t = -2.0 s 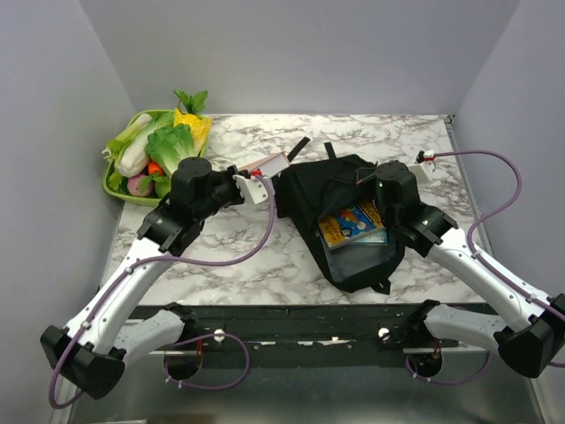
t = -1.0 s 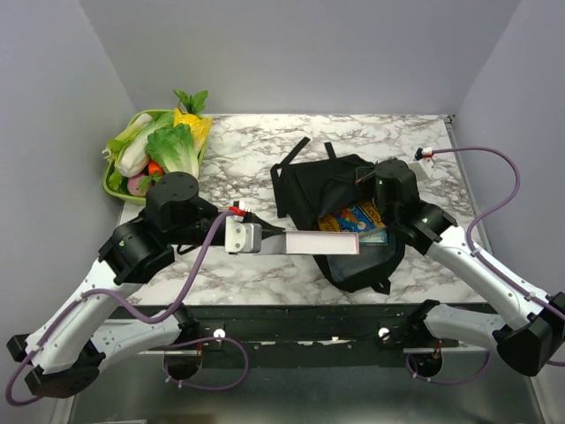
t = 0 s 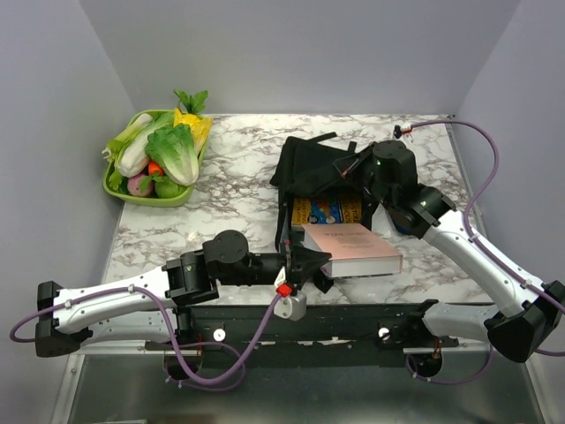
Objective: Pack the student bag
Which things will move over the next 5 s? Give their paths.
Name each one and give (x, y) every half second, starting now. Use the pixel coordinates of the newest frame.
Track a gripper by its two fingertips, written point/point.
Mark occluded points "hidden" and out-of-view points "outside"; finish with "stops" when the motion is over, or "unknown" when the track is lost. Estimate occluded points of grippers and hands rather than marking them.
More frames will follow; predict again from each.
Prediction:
pink hardcover book: (351, 249) (349, 241) (347, 234) (340, 225) (323, 218) (320, 220) (320, 221) (321, 222) (322, 225) stops
black backpack: (325, 208) (324, 209) (324, 209) (323, 211) (320, 215) (320, 215) (320, 215) (320, 215) (320, 218) stops
yellow and blue picture book: (327, 203) (326, 204) (326, 204) (326, 206) hidden (325, 214) (325, 214) (325, 215) (323, 219) stops
robot's left gripper: (332, 257)/(332, 257) (321, 252)/(321, 252) (323, 240)/(323, 240) (324, 235)/(324, 235) (311, 233)/(307, 244) (304, 213)/(309, 244) (311, 184)/(328, 214) (309, 184)/(309, 184) (301, 182)/(301, 182) (296, 189)/(296, 189) (293, 194)/(293, 194)
robot's right gripper: (337, 162)/(337, 162) (337, 165)/(337, 165) (338, 168)/(338, 168) (332, 171)/(332, 171) (331, 171)/(331, 171) (330, 171)/(330, 171) (329, 173)/(329, 173) (327, 178)/(327, 178) (360, 172)/(384, 184) (405, 174)/(428, 192) (416, 183)/(436, 202)

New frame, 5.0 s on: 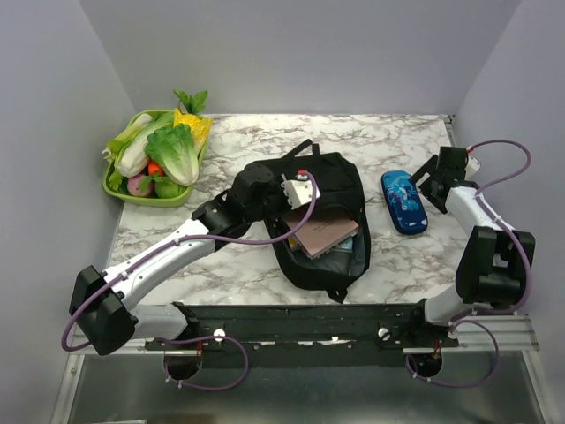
pink hardcover book: (320, 228) (316, 230) (312, 231) (300, 227) (292, 225) (289, 226) (288, 226) (288, 226) (287, 226) (282, 225) (282, 225)
black backpack: (317, 219) (313, 220) (309, 221) (297, 218) (288, 217) (284, 216) stops
blue pencil case: (404, 202) (394, 201) (378, 199) (359, 188) (339, 171) (323, 159) (338, 173) (350, 191) (350, 204) (337, 244) (336, 251)
robot's left gripper: (293, 194)/(293, 194) (288, 198)/(288, 198) (285, 204)/(285, 204) (283, 206)/(283, 206) (282, 207)/(282, 207) (281, 208)/(281, 208) (280, 209)/(280, 209) (280, 209)/(280, 209) (280, 210)/(280, 210) (283, 205)/(283, 205) (285, 208)/(285, 208)
robot's right gripper: (416, 183)/(436, 202) (401, 187)/(418, 205) (373, 204)/(384, 221) (360, 198)/(364, 204) (340, 185)/(347, 193) (321, 174)/(332, 180) (335, 178)/(335, 178) (363, 208)/(364, 208) (362, 223)/(363, 224) (364, 265)/(366, 267) (348, 261)/(351, 262)

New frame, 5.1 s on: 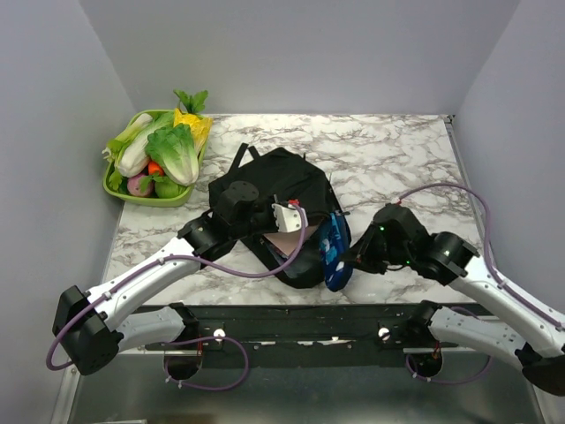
blue pencil case: (335, 252) (312, 248) (315, 228) (310, 238) (317, 242) (318, 241) (315, 239) (317, 238) (314, 244) (304, 257) (299, 262)
robot's left gripper: (286, 208)/(286, 208) (286, 211)/(286, 211) (277, 217)/(277, 217) (275, 218)/(275, 218) (288, 206)/(288, 206) (289, 206)/(289, 206) (289, 207)/(289, 207) (289, 208)/(289, 208) stops
robot's right gripper: (342, 260)/(344, 262) (311, 250)/(313, 252) (314, 236)/(316, 238) (288, 229)/(310, 239) (344, 236)/(348, 239) (334, 249)/(334, 249) (320, 240)/(324, 242) (356, 215)/(359, 217) (338, 198)/(338, 198) (323, 227)/(326, 228) (339, 236)/(351, 241)

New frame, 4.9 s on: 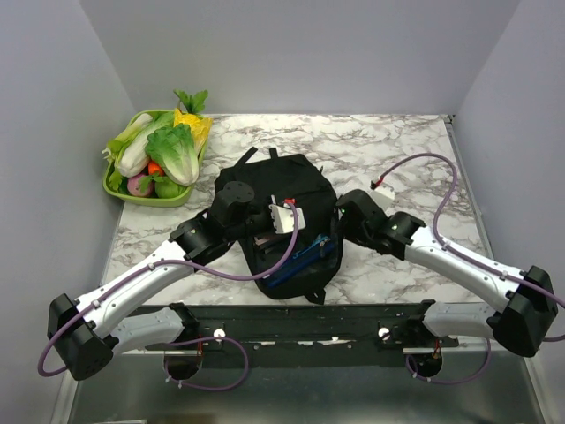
robot's left gripper: (288, 212)/(288, 212) (287, 213)/(287, 213) (286, 213)/(286, 213) (287, 214)/(287, 214) (285, 216)/(285, 216) (277, 233)/(277, 233) (278, 233)/(278, 233) (278, 234)/(278, 234) (281, 230)/(284, 246) stops
robot's right gripper: (337, 226)/(350, 232) (338, 248)/(345, 252) (333, 223)/(333, 223) (338, 248)/(339, 248) (345, 209)/(364, 218) (339, 206)/(353, 213) (338, 205)/(341, 207) (346, 206)/(346, 206) (348, 210)/(348, 210) (344, 213)/(352, 217) (346, 213)/(350, 216)

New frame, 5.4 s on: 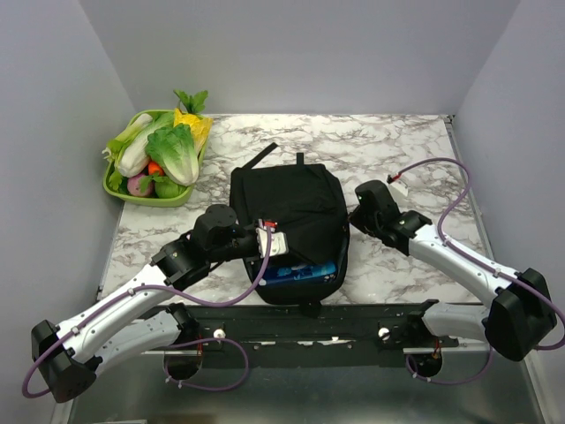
robot's left gripper: (283, 234)/(285, 246) (283, 235)/(285, 248) (283, 233)/(287, 261) (309, 223)/(308, 262) (343, 191)/(340, 220) (345, 201)/(337, 218) (337, 212)/(332, 223) (335, 217)/(335, 217) (338, 214)/(338, 214) (339, 212)/(339, 212) (350, 201)/(342, 221)
robot's right gripper: (352, 215)/(352, 215) (355, 217)/(355, 217) (357, 236)/(357, 236) (356, 238)/(356, 238) (363, 244)/(363, 244) (353, 235)/(365, 241) (341, 232)/(349, 236) (342, 242)/(350, 246) (342, 244)/(343, 244) (351, 235)/(351, 235) (352, 247)/(352, 247)

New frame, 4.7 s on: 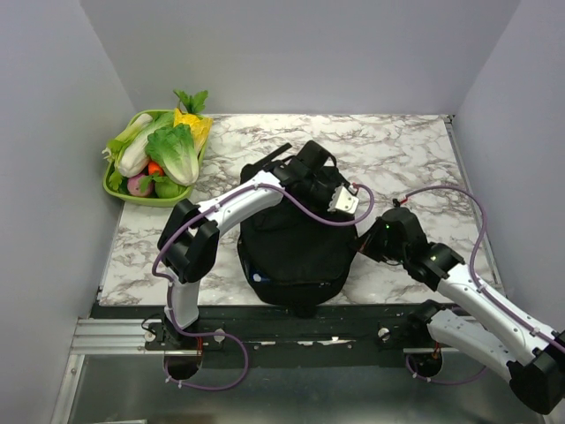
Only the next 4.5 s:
black backpack: (296, 231) (300, 236) (305, 241) (306, 241) (309, 240) (312, 239) (313, 231) (306, 224) stops
blue pencil case: (294, 274) (290, 276) (293, 281) (295, 283) (303, 281) (311, 279) (326, 267) (331, 257) (330, 258) (328, 261)
robot's left gripper: (344, 207)/(339, 221) (363, 222)/(352, 238) (355, 243)/(355, 243) (357, 243)/(357, 243) (357, 242)/(357, 242) (367, 225)/(367, 225) (362, 204)/(362, 204) (353, 187)/(353, 187) (349, 167)/(347, 195) (378, 214)/(367, 233)
robot's right gripper: (351, 244)/(351, 244) (355, 255)/(355, 255) (361, 261)/(361, 261) (371, 264)/(371, 264) (371, 262)/(371, 262) (372, 262)/(372, 262) (374, 265)/(374, 265) (372, 256)/(372, 256) (380, 255)/(380, 255) (381, 256)/(381, 256)

